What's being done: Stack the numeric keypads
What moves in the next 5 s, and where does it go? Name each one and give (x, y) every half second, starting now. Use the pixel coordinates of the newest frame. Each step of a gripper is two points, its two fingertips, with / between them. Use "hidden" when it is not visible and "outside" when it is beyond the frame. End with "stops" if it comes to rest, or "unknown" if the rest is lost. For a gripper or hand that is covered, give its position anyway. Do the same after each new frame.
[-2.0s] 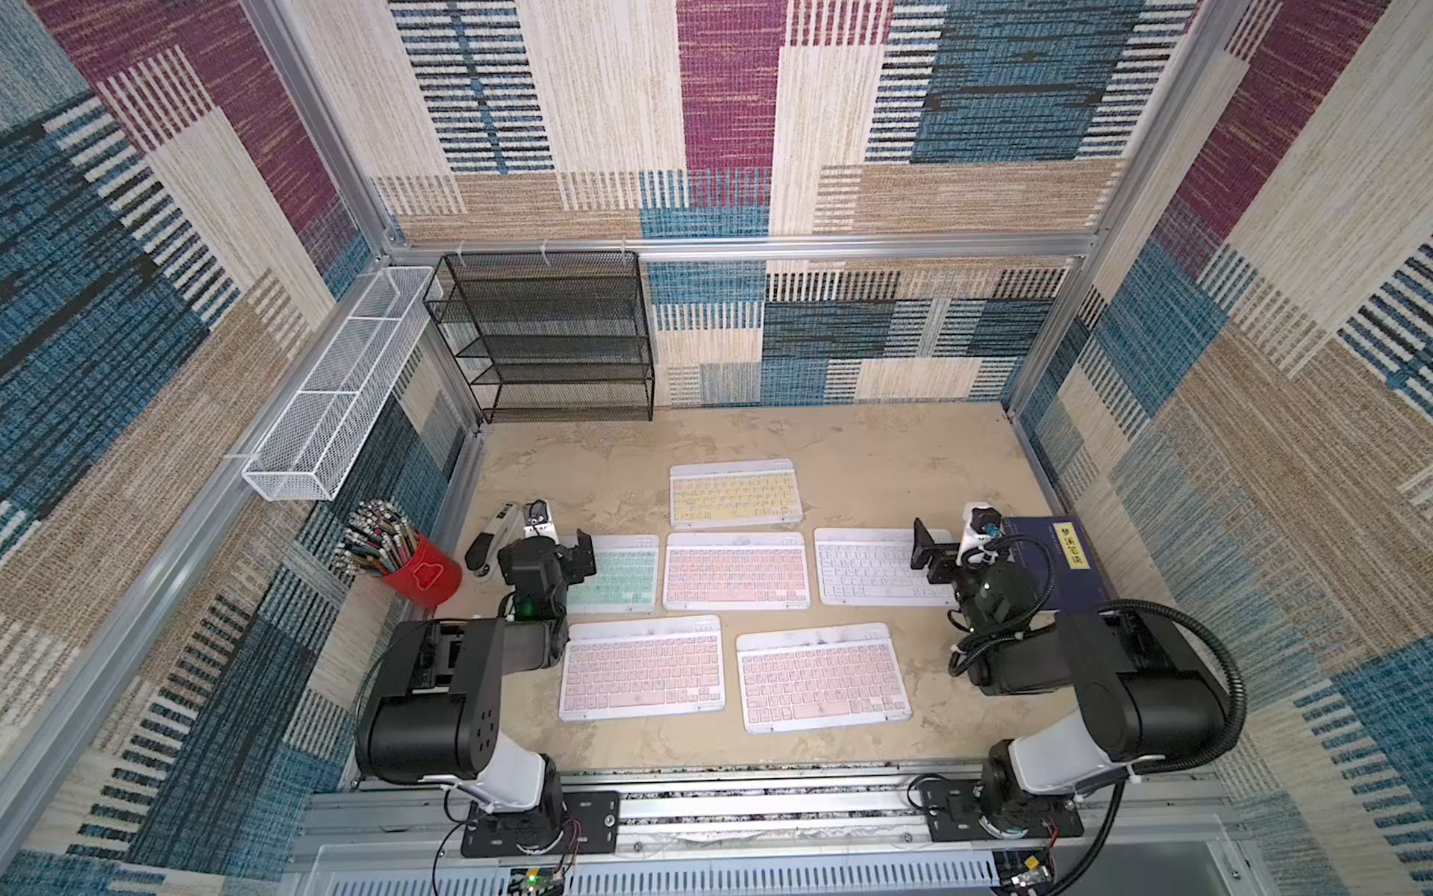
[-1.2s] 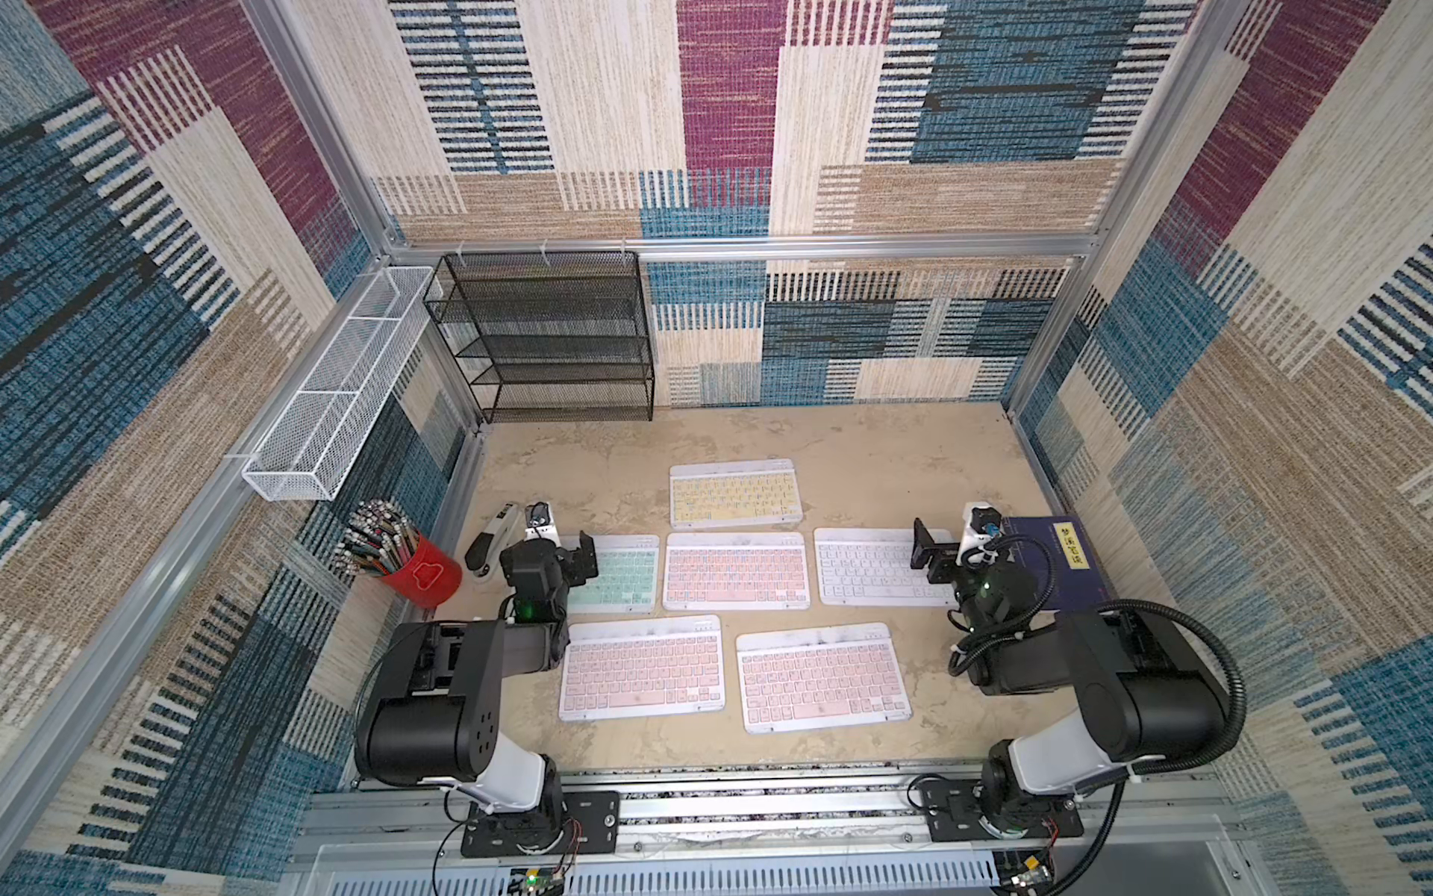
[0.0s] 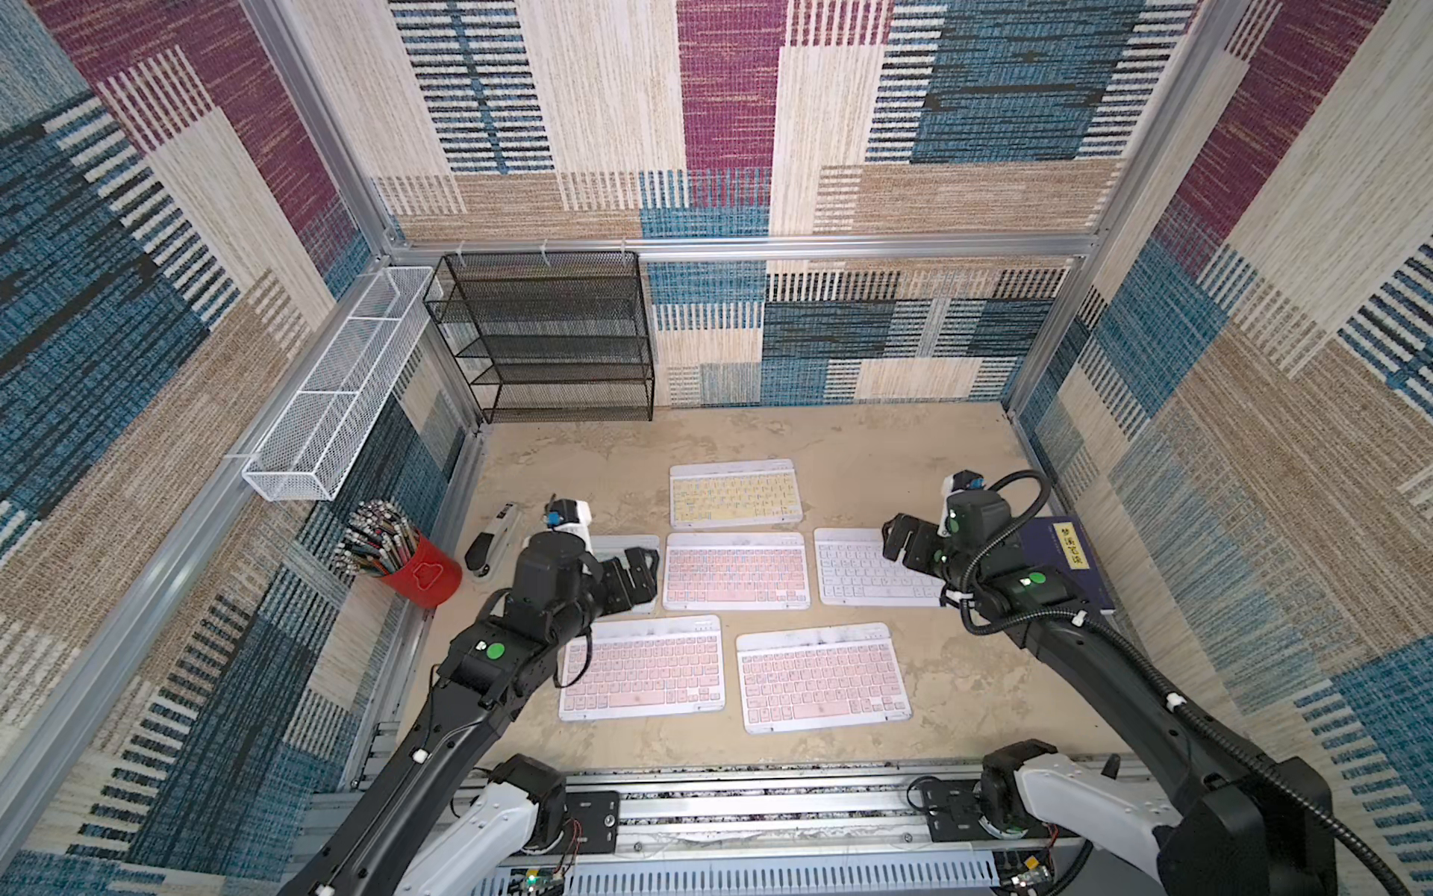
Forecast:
left gripper: (656, 553)/(654, 571) (743, 645)/(739, 665) (799, 668)/(793, 688) (803, 675)/(794, 695) (802, 678)/(793, 696) (802, 674)/(794, 692) (803, 673)/(794, 692) (800, 670)/(791, 689) (795, 664)/(786, 683) (799, 651)/(789, 669) (789, 642)/(780, 661)
right gripper: (884, 526)/(887, 547) (855, 605)/(860, 625) (862, 623)/(867, 643) (860, 639)/(867, 657) (862, 653)/(869, 670) (861, 655)/(869, 671) (858, 652)/(867, 669) (854, 650)/(863, 668) (851, 650)/(861, 668) stops

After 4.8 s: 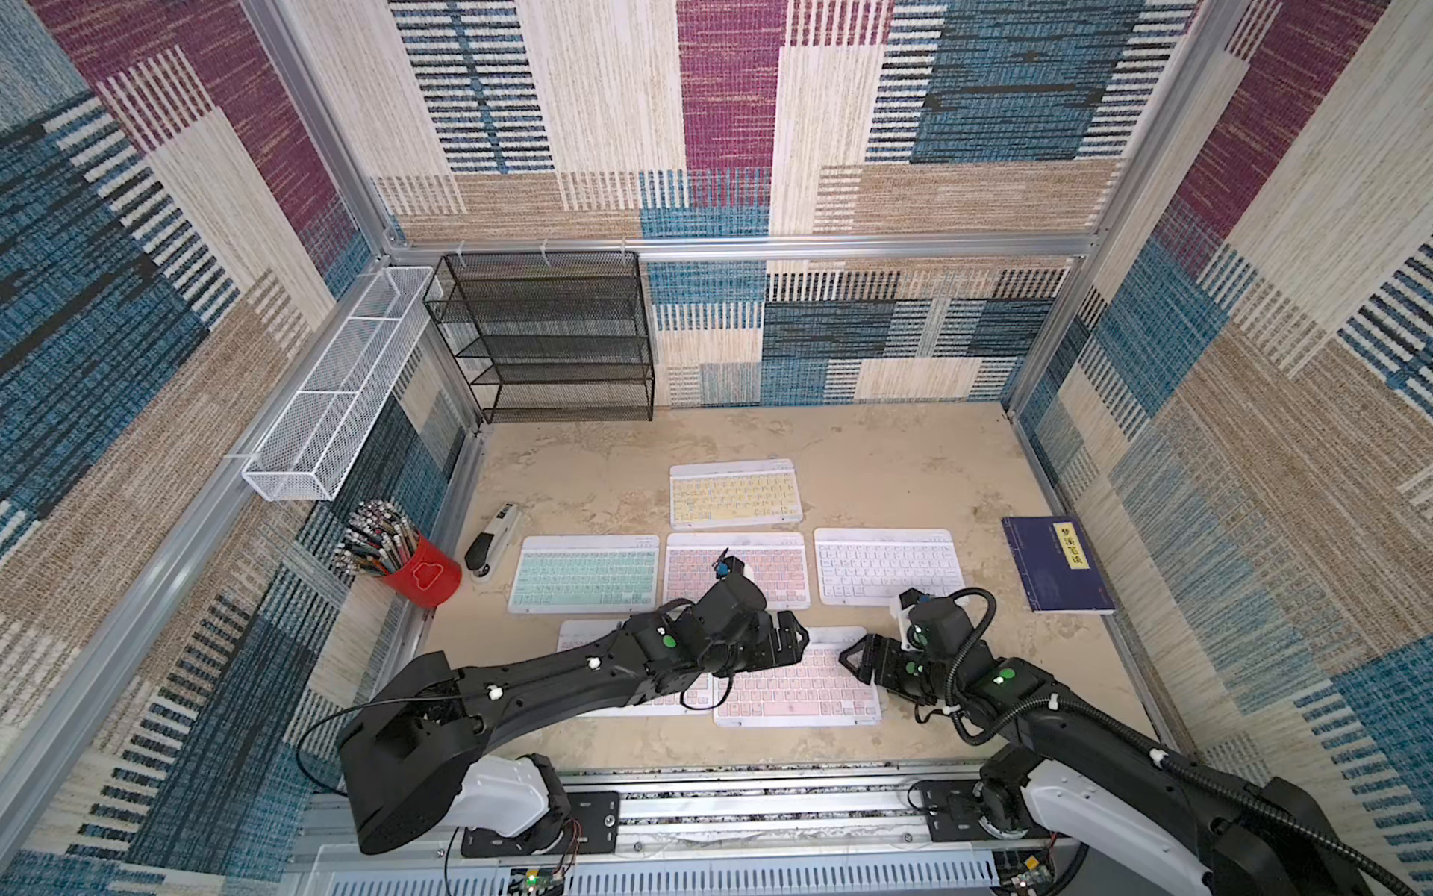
left gripper: (808, 636)/(797, 654) (761, 652)/(755, 672) (769, 660)/(760, 680) (775, 664)/(764, 684) (775, 664)/(762, 685) (776, 669)/(761, 689) (768, 669)/(753, 688) (761, 665)/(747, 682) (767, 662)/(753, 679) stops

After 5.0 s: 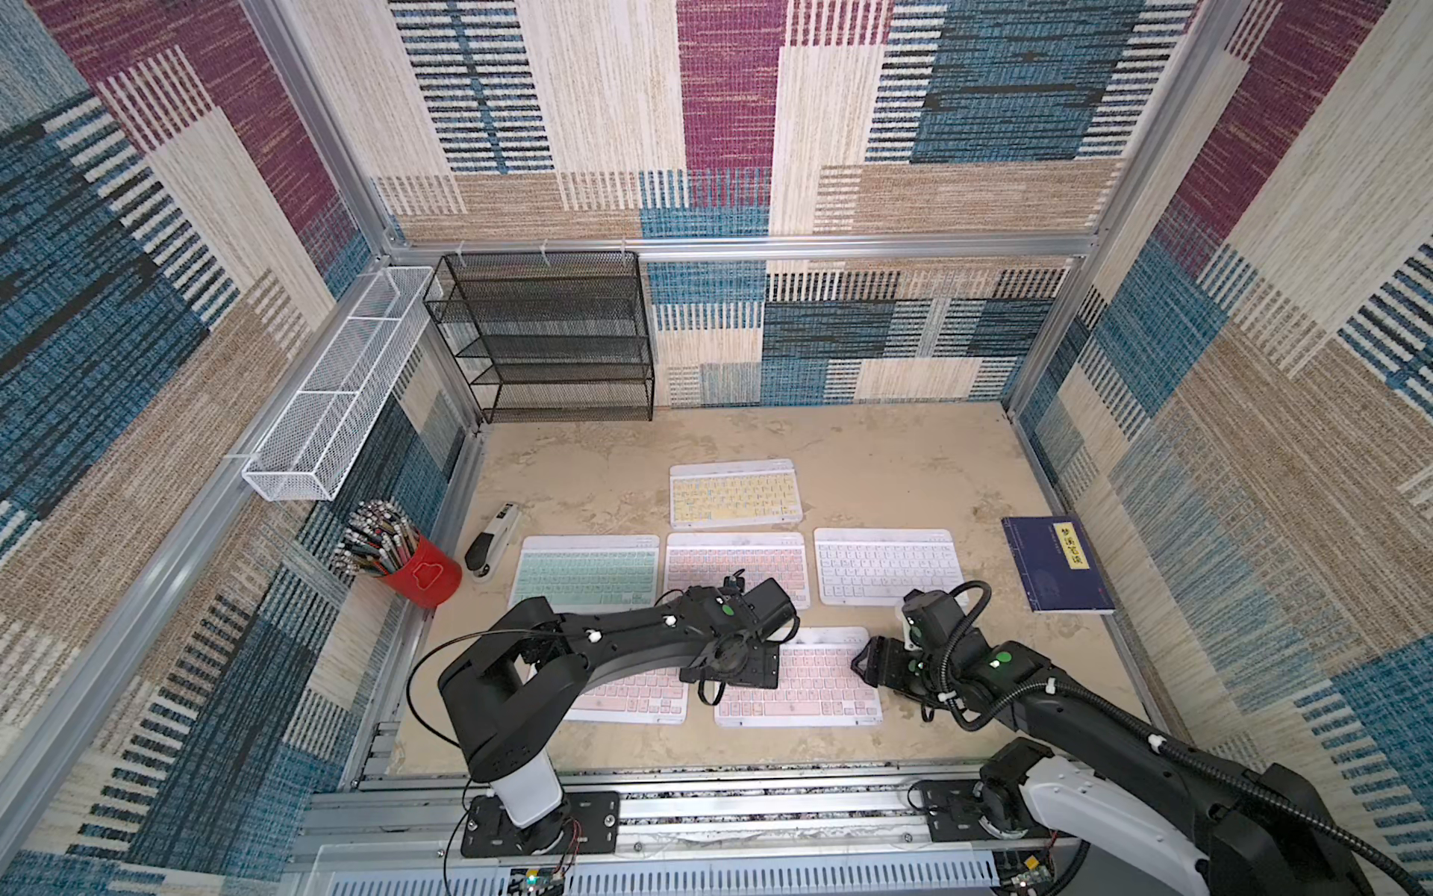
pink keyboard: (797, 676) (797, 676) (799, 676) (799, 675) (804, 664) (812, 655) (822, 649) (813, 632) (794, 621) (786, 612) (774, 593)
left gripper: (775, 670)/(759, 688) (776, 672)/(761, 689) (780, 674)/(765, 692) (781, 676)/(766, 692) (785, 656)/(770, 673) (789, 638)/(776, 656) (790, 654)/(779, 672) (761, 636)/(751, 654) (738, 597)/(728, 612) (735, 579)/(728, 589) (720, 564)/(714, 572)
right gripper: (851, 661)/(862, 679) (844, 659)/(857, 675) (840, 660)/(854, 676) (845, 655)/(858, 673) (837, 659)/(851, 674) (828, 664)/(841, 677) (827, 657)/(840, 668) (824, 641)/(835, 651) (817, 633)/(828, 642) (816, 625)/(827, 634) (823, 605)/(832, 616)

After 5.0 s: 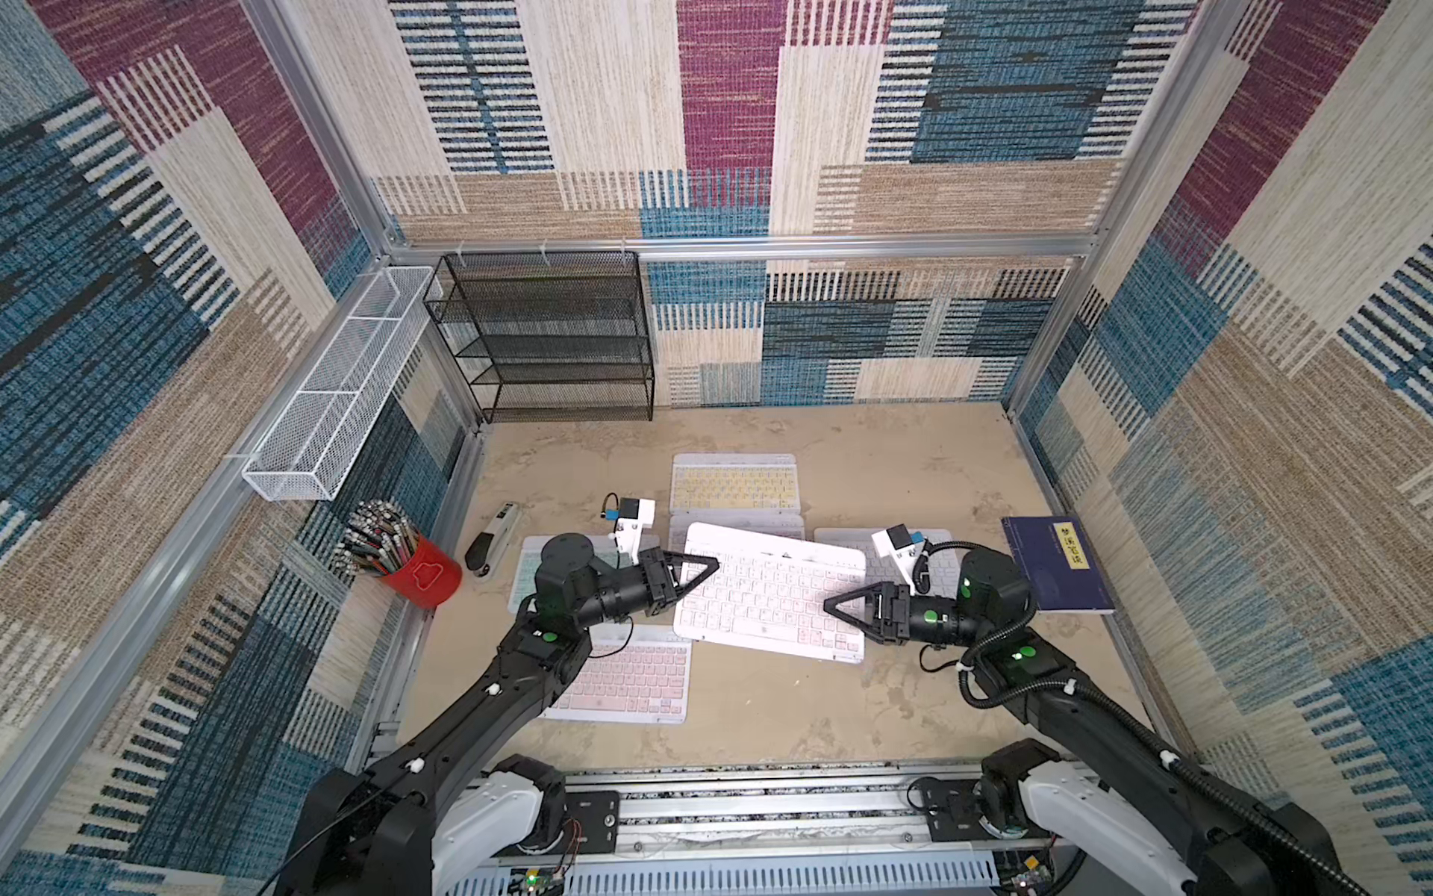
pink keyboard: (773, 591) (770, 580) (755, 511) (736, 482) (723, 463) (728, 471) stops
left gripper: (719, 562)/(712, 571) (714, 553)/(708, 562) (692, 491)/(683, 504) (669, 502)/(661, 516) (652, 512)/(643, 526) (653, 517)/(644, 530) (654, 523)/(645, 536) (649, 526)/(640, 541) (601, 569)/(590, 582) (565, 599)/(551, 612) (572, 608)/(556, 624)
right gripper: (824, 603)/(833, 614) (826, 589)/(835, 600) (802, 517)/(811, 529) (774, 483)/(783, 493) (755, 458)/(764, 466) (762, 466)/(771, 472) (766, 467)/(775, 475) (777, 461)/(785, 472) (763, 489)/(773, 502) (709, 611)/(720, 624) (695, 654)/(706, 667)

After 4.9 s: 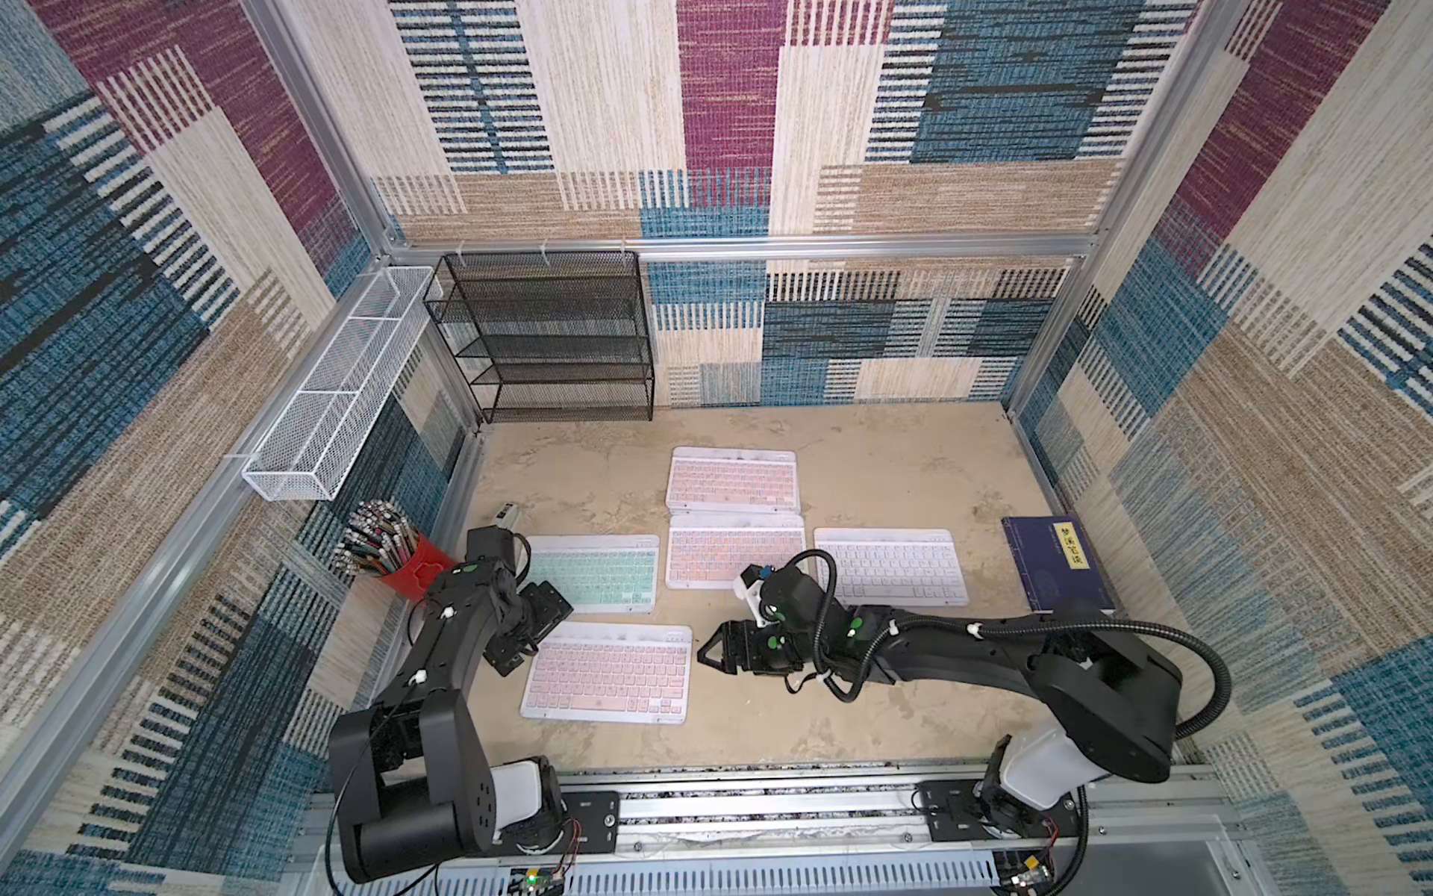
pink keyboard: (609, 672) (609, 675) (609, 678) (608, 681) (613, 680) (627, 672) stops
left gripper: (571, 607)/(555, 623) (575, 610)/(559, 626) (579, 613)/(563, 629) (583, 610)/(567, 627) (590, 613)/(575, 631) (602, 625)/(589, 643) (612, 634)/(598, 652) (598, 654)/(582, 672) stops
right gripper: (696, 652)/(708, 665) (690, 659)/(701, 671) (684, 666)/(695, 678) (672, 674)/(685, 684) (670, 662)/(683, 671) (681, 625)/(694, 636) (707, 607)/(718, 618) (703, 603)/(712, 618) (686, 625)/(698, 640) (681, 630)/(693, 645) (679, 641)/(691, 651)

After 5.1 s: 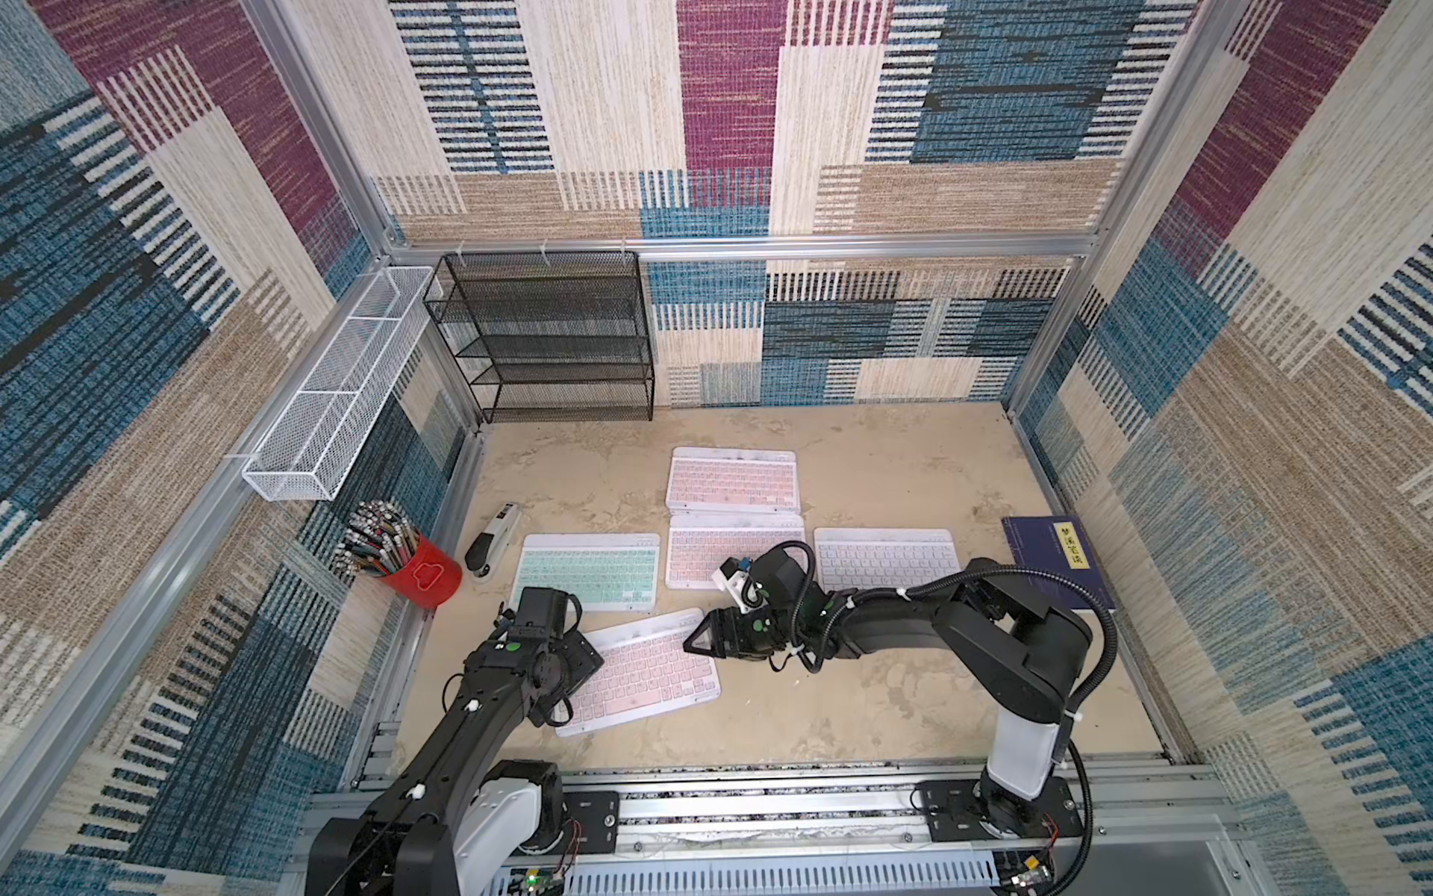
pink keyboard: (634, 672) (632, 670) (633, 671) (635, 666) (638, 653) (641, 639) (682, 571) (717, 486) (726, 460) (732, 463) (734, 468)
left gripper: (602, 661)/(587, 676) (601, 661)/(585, 676) (600, 661)/(584, 676) (603, 646)/(589, 662) (610, 614)/(598, 632) (617, 582)/(608, 601) (624, 551)/(615, 569) (639, 526)/(629, 541) (656, 513)/(644, 527) (662, 516)/(651, 530) (663, 523)/(652, 535)
right gripper: (683, 645)/(694, 654) (688, 645)/(699, 654) (690, 649)/(701, 658) (692, 649)/(703, 658) (695, 642)/(707, 650) (699, 634)/(710, 643) (733, 575)/(743, 584) (760, 493)/(769, 502) (766, 465)/(775, 473) stops

